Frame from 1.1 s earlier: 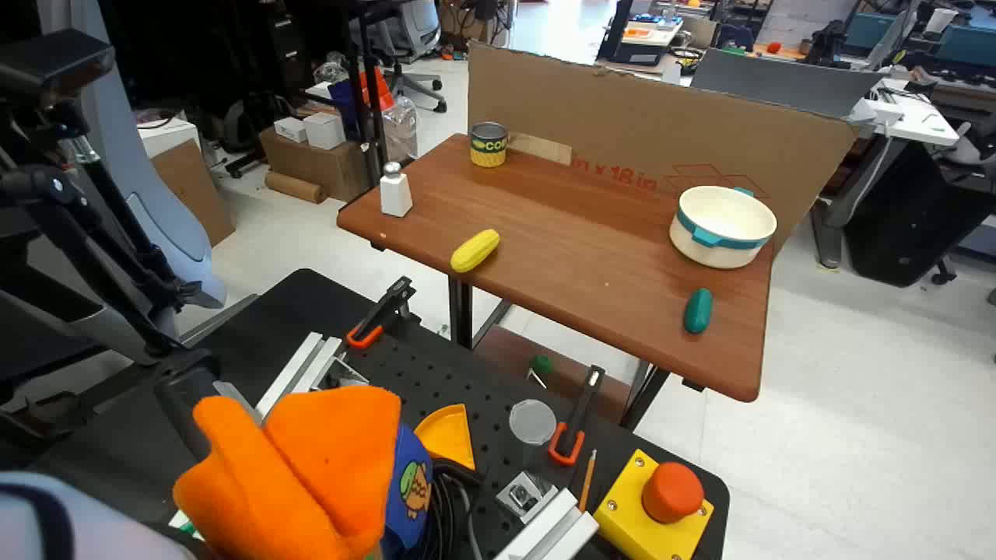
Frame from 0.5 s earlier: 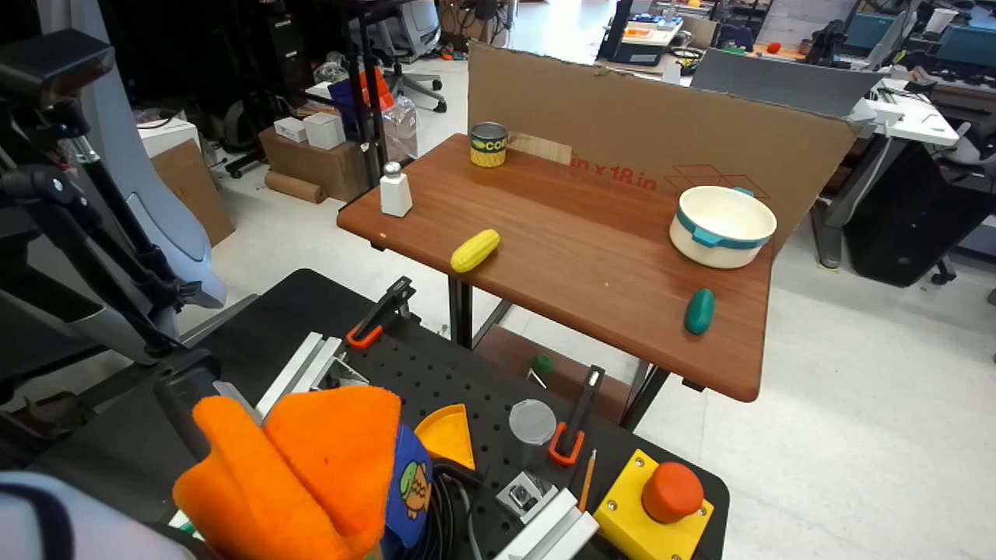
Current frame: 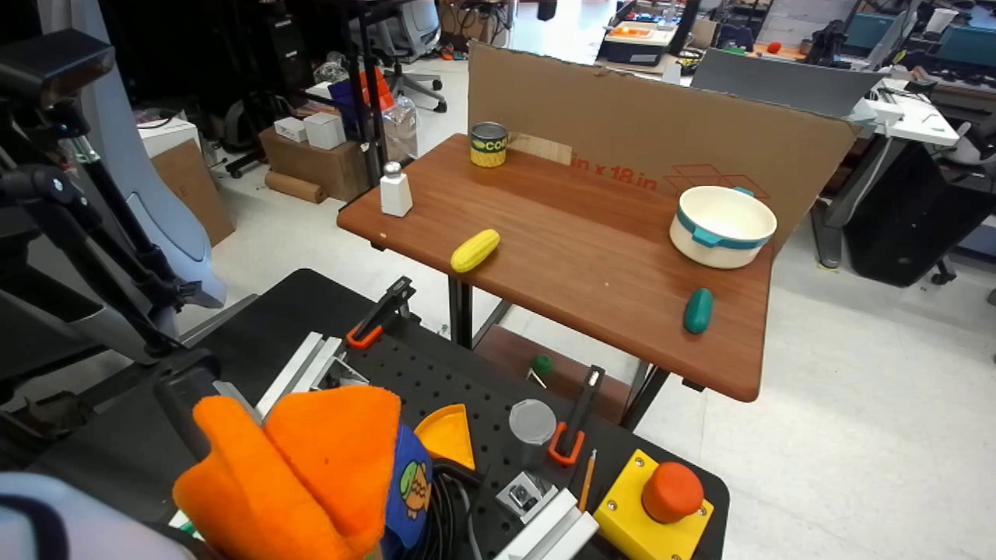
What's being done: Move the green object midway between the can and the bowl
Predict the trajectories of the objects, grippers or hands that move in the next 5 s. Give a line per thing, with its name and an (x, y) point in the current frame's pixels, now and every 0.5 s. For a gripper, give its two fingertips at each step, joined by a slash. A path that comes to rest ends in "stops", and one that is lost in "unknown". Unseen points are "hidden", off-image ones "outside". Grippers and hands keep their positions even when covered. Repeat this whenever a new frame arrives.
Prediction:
green toy cucumber: (699, 311) (699, 311) (699, 311) (699, 311) (699, 311) (699, 311) (698, 309) (656, 268) (569, 183) (550, 151) (566, 159)
gripper: (678, 51)/(558, 22) (825, 113)/(703, 87) (819, 199)/(720, 173) (770, 271)/(687, 244) (749, 315)/(671, 289) (743, 324)/(671, 298) (718, 315)/(682, 303) (689, 296)/(660, 286) (575, 194)/(550, 183) (559, 128)/(539, 118) (583, 182)/(565, 174)

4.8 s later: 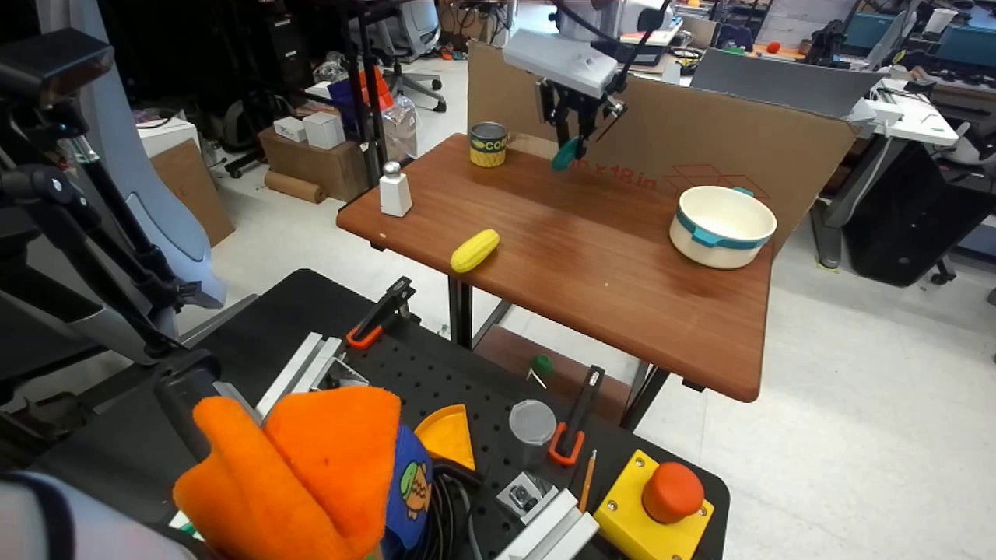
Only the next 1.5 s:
green toy cucumber: (566, 152) (566, 168) (565, 184) (565, 194)
gripper: (581, 156)/(562, 147) (578, 196)/(560, 188) (582, 209)/(547, 197) (586, 212)/(527, 198)

